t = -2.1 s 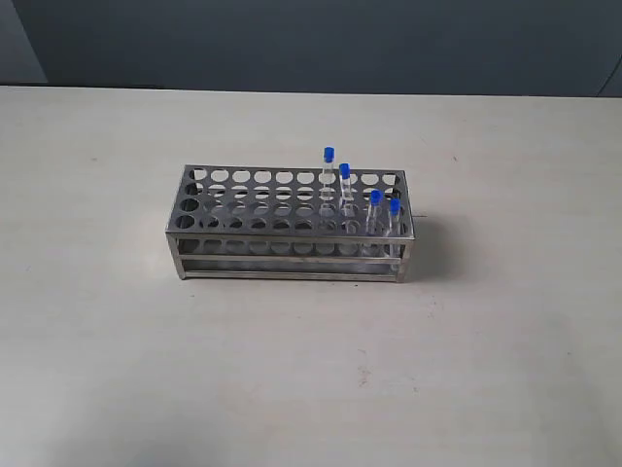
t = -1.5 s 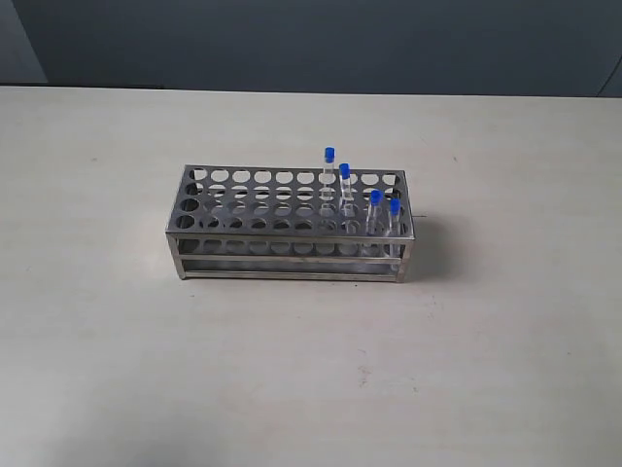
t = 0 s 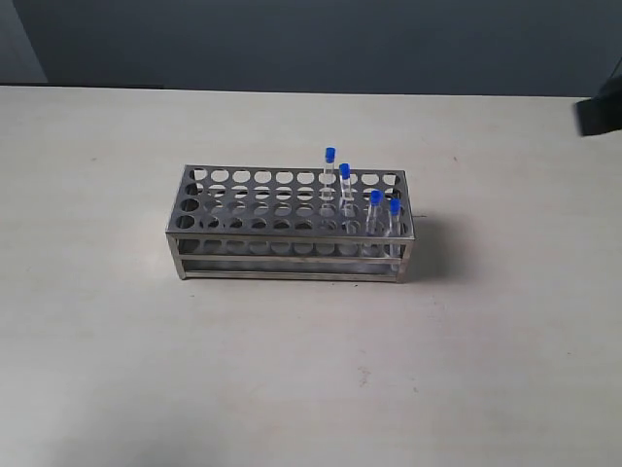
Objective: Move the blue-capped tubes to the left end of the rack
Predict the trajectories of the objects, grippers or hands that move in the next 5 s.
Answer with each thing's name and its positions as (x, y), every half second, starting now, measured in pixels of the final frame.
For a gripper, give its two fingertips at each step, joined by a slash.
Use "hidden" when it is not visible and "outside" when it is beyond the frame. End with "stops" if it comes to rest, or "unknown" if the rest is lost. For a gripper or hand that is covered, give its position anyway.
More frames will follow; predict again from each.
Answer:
blue-capped clear tube: (394, 235) (394, 235) (394, 235) (395, 235) (401, 166) (339, 157) (259, 165) (196, 173) (198, 184) (200, 192) (198, 190)
robot's right gripper: (610, 88)/(610, 88) (398, 214)/(434, 187) (376, 197)/(416, 172) (382, 213)/(392, 206) (400, 139)/(412, 132) (324, 75)/(337, 67) (179, 113)/(188, 104) (172, 153)/(181, 144) (171, 174)/(180, 166) (166, 184)/(188, 166) (154, 178)/(189, 154)

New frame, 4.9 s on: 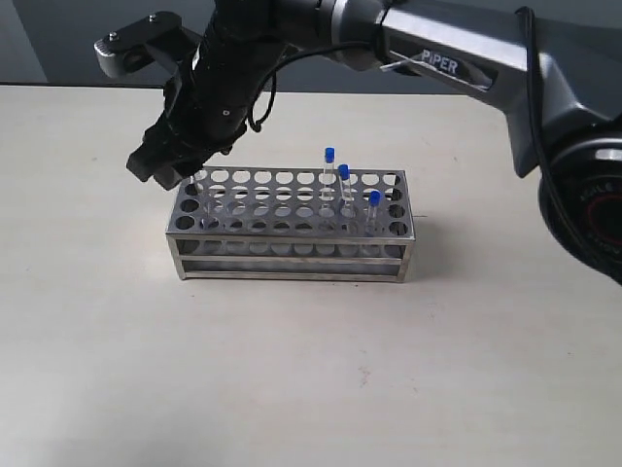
blue-capped clear tube: (371, 224) (371, 224) (371, 224) (371, 224) (371, 224) (371, 224) (371, 224) (371, 224) (371, 224) (371, 224) (375, 176)
robot's right gripper: (156, 187)/(191, 162) (196, 150)/(230, 122) (345, 130)/(368, 118) (364, 175)/(387, 166) (355, 206)/(377, 198) (366, 218)/(367, 218) (375, 161)/(375, 161) (360, 174)/(382, 163) (352, 206)/(379, 192) (361, 212)/(371, 207) (367, 166)/(377, 160)

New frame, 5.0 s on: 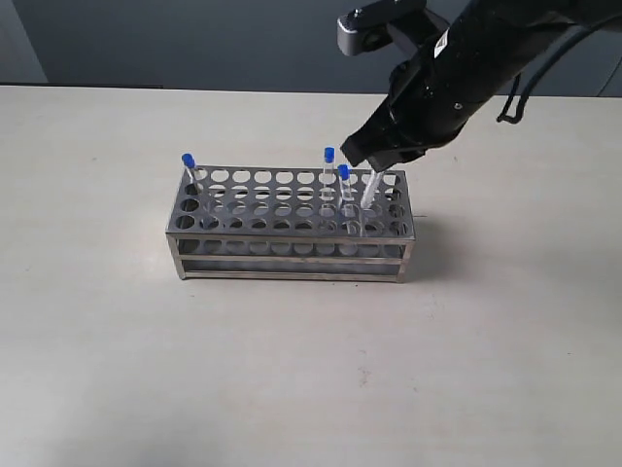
blue-capped clear tube: (375, 176) (303, 156) (212, 141) (196, 148) (186, 164) (188, 171) (191, 175) (195, 179) (196, 181) stops
robot's right gripper: (367, 166)/(377, 160) (298, 132)/(309, 124) (188, 140)/(198, 131) (180, 148)/(188, 139) (185, 164)/(194, 154) (182, 158)/(190, 148) (189, 176)/(197, 166) (188, 182)/(196, 172) (185, 176)/(192, 167) (192, 181)/(200, 172) (192, 182)/(199, 173)

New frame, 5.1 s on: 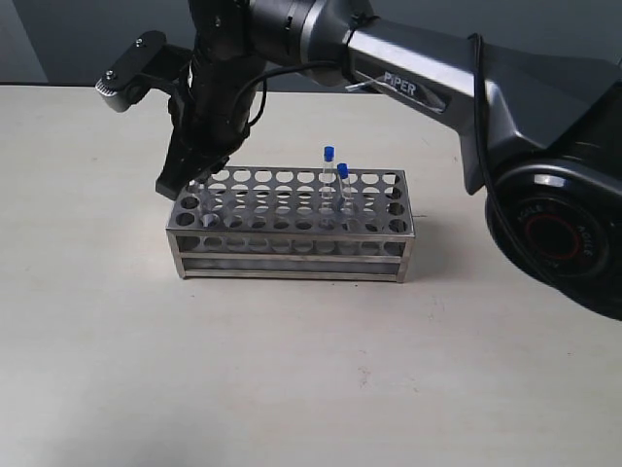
blue-capped clear tube: (199, 185) (201, 191) (199, 192) (193, 187) (189, 187) (194, 203) stops
robot's right gripper: (191, 182)/(199, 172) (202, 186)/(209, 176) (187, 189)/(193, 179) (170, 183)/(177, 173) (159, 181)/(167, 171) (175, 195)/(183, 186) (178, 206)/(195, 188) (176, 177)/(194, 160) (242, 93)/(264, 79) (324, 173)/(347, 160) (320, 178)/(341, 165)

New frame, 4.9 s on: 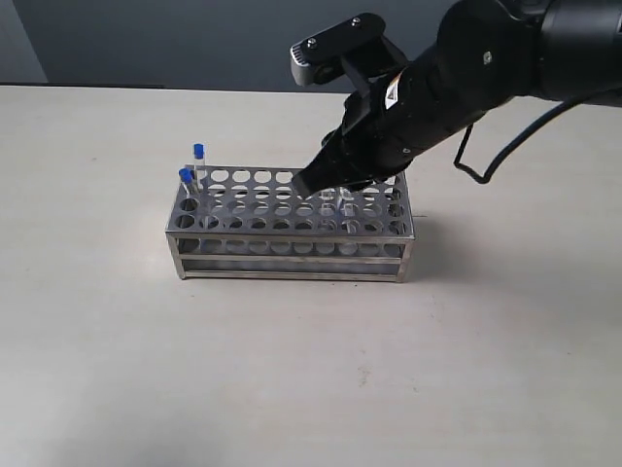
blue-capped clear tube: (348, 200) (348, 200) (349, 200) (350, 199) (350, 199) (332, 191) (289, 169) (245, 147) (207, 146) (185, 176) (194, 204)
robot's right gripper: (320, 179)/(342, 166) (317, 194)/(347, 174) (341, 188)/(344, 186) (347, 136)/(347, 136) (332, 174)/(360, 161) (344, 180)/(355, 175) (347, 120)/(360, 116) (274, 79)/(287, 72) (175, 131)/(187, 123) (164, 146)/(176, 138) (173, 184)/(184, 176)

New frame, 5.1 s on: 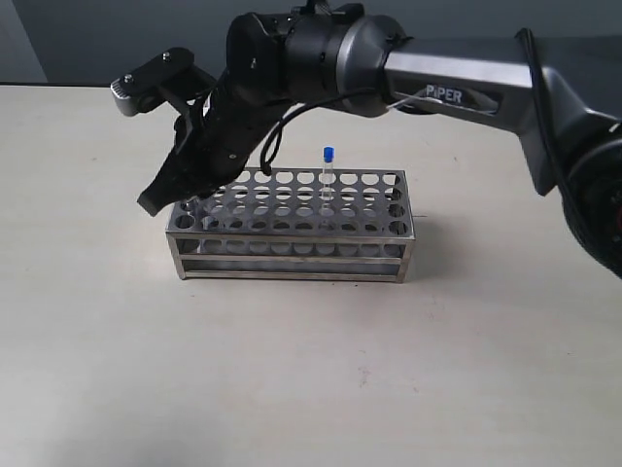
robot's right gripper: (176, 194)/(187, 186) (176, 222)/(203, 202) (166, 168)/(200, 146) (317, 177)/(349, 155) (302, 185)/(322, 172) (308, 175)/(310, 174) (315, 169)/(341, 156) (314, 164)/(339, 151) (305, 147)/(332, 138) (302, 163)/(329, 153) (311, 167)/(321, 163)

